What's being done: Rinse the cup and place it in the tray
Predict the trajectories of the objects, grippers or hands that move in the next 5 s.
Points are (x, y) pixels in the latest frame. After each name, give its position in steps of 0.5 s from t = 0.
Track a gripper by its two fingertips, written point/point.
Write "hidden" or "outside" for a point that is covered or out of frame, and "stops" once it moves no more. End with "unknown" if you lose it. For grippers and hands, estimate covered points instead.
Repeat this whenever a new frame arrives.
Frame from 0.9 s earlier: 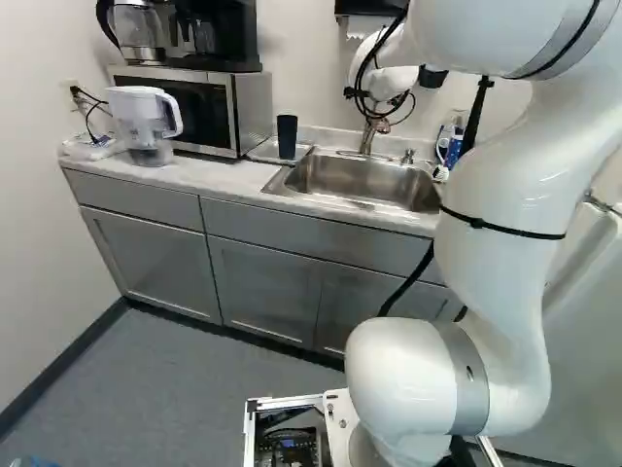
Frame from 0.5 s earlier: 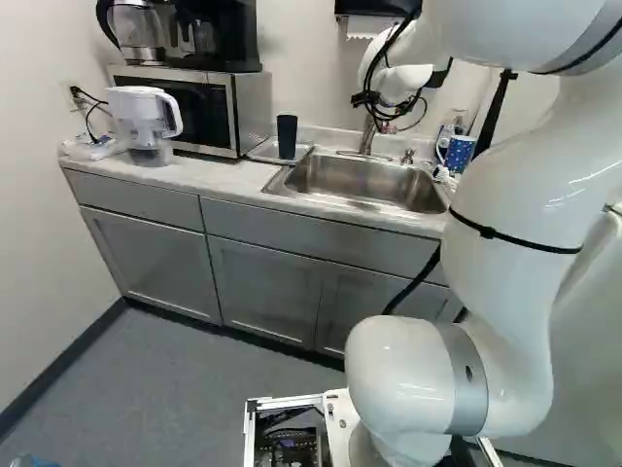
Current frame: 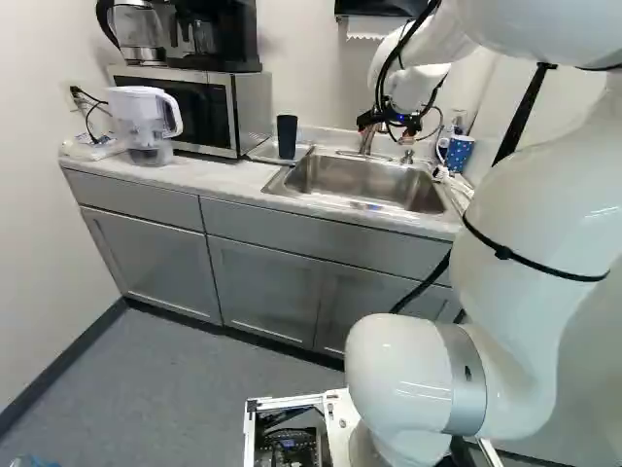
black two-finger gripper with orange tips: (360, 131)/(406, 136) (363, 153)/(409, 157) (365, 166)/(411, 170) stops

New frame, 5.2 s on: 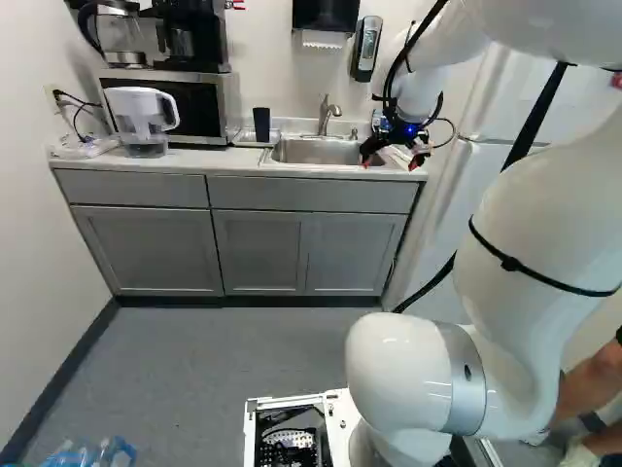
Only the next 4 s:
black two-finger gripper with orange tips: (365, 167)/(411, 170) (363, 169)/(408, 172) (359, 172)/(403, 175) (351, 178)/(395, 180) (341, 184)/(385, 187) (332, 191)/(376, 194) (325, 200)/(369, 204) (319, 209)/(363, 213) (317, 213)/(362, 217)

